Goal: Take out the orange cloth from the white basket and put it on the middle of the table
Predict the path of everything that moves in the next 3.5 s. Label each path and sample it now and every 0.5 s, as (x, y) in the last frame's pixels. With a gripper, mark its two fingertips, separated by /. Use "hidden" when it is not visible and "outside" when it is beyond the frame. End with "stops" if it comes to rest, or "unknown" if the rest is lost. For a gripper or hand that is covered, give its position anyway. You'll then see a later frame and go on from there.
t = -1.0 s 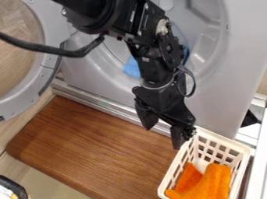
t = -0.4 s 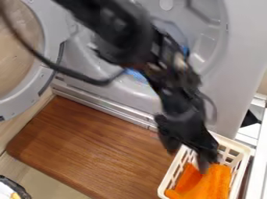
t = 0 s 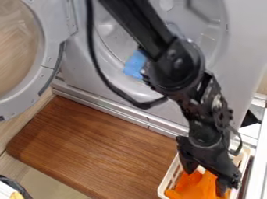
orange cloth: (203, 184) (203, 184) (202, 184) (195, 180) (168, 162) (145, 150) (134, 163) (137, 167)
black robot gripper: (189, 173)/(221, 196) (182, 177)/(209, 195) (189, 188)/(198, 194) (185, 183)/(192, 188) (159, 160)/(166, 165) (136, 145)/(142, 150) (125, 161)/(131, 165) (131, 168)/(143, 173)

